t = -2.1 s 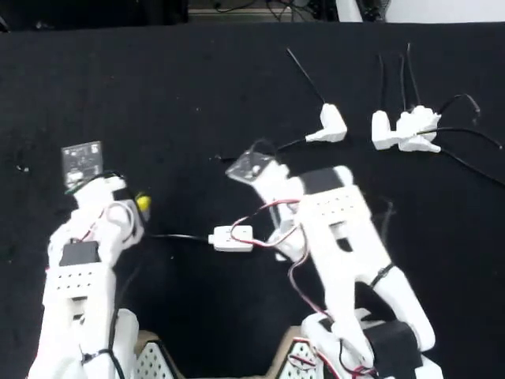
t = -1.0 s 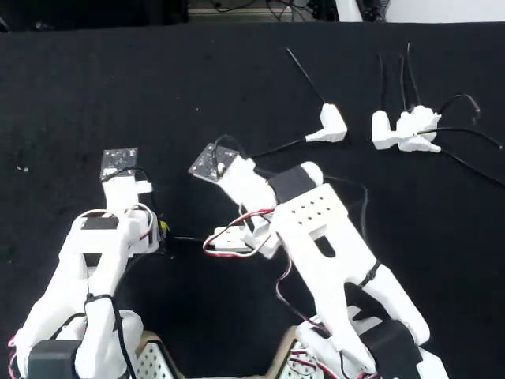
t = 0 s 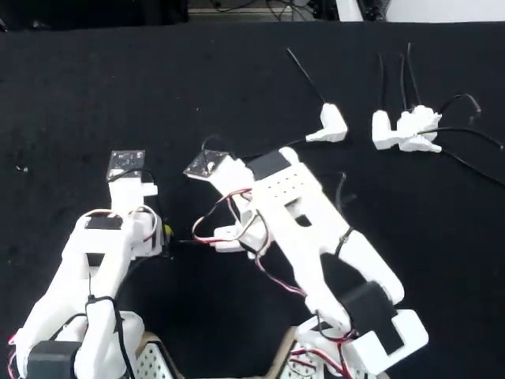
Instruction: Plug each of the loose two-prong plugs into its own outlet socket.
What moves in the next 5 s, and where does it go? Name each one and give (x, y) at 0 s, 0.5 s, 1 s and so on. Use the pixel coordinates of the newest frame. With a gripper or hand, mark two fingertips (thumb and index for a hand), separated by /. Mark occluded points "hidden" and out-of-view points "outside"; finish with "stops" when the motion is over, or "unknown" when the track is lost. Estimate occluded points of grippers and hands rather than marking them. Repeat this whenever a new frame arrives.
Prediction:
white two-prong plug with black cord: (257, 248) (257, 246) (260, 232) (261, 227) (262, 222) (263, 220) (262, 220) (257, 224) (257, 226) (252, 229) (241, 235)
left gripper: (170, 231)/(167, 245) (184, 245)/(182, 252) stops
right gripper: (254, 253)/(260, 239) (254, 250)/(260, 237) (256, 237)/(263, 223) (258, 232)/(264, 218) (259, 226)/(265, 213) (260, 224)/(266, 211) (259, 225)/(265, 212) (255, 229)/(260, 216) (254, 231)/(260, 218) (250, 234)/(255, 220) (239, 239)/(244, 226)

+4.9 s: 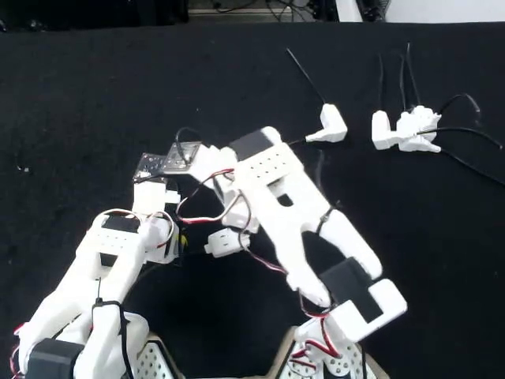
white outlet socket with black cord: (227, 242) (220, 244) (217, 240) (215, 235) (213, 238) (209, 244) (213, 235) (268, 177) (345, 133) (350, 121) (357, 125)
white two-prong plug with black cord: (244, 233) (233, 238) (229, 232) (225, 223) (221, 227) (214, 238) (220, 231) (277, 176) (351, 137) (355, 126) (362, 128)
left gripper: (185, 245)/(183, 252) (185, 245)/(183, 252) (181, 241)/(178, 254) (142, 225)/(139, 245) (77, 212)/(80, 227) (52, 217)/(60, 227) (50, 216)/(58, 224) (58, 210)/(67, 219) (70, 203)/(80, 214) (73, 201)/(83, 213) (74, 203)/(85, 216)
right gripper: (241, 238)/(247, 224) (232, 242)/(236, 228) (227, 237)/(232, 223) (224, 229)/(228, 215) (221, 233)/(222, 220) (215, 244)/(213, 231) (221, 237)/(220, 224) (274, 182)/(281, 170) (344, 139)/(357, 136) (348, 127)/(362, 126) (355, 130)/(369, 128)

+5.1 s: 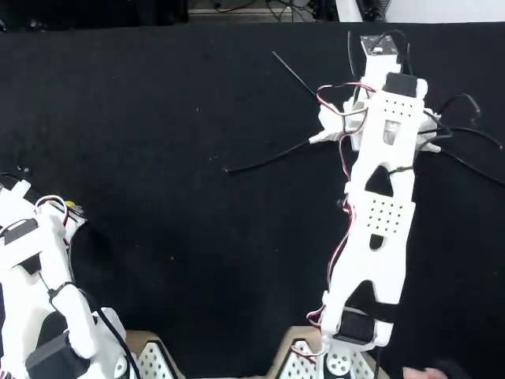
white outlet socket with black cord: (360, 126) (361, 137) hidden hidden hidden hidden (361, 137) stops
left gripper: (75, 204)/(85, 216) (75, 204)/(85, 216) (77, 203)/(86, 215) (93, 201)/(100, 211) (110, 196)/(115, 205) (121, 197)/(125, 205) (105, 211)/(119, 226) (118, 229)/(123, 240) (124, 239)/(129, 250) (131, 248)/(136, 260) (135, 254)/(140, 266)
right gripper: (357, 130)/(372, 129) (354, 125)/(378, 125) (347, 108)/(372, 108) (328, 95)/(354, 95) (305, 99)/(331, 97) (301, 132)/(325, 128) (301, 200)/(321, 195) (297, 231)/(309, 229) (301, 241)/(312, 239) (305, 251)/(315, 248) (309, 257)/(318, 254)
human hand: (405, 370)/(427, 370) (417, 376)/(436, 377) outside outside outside outside outside outside outside outside outside

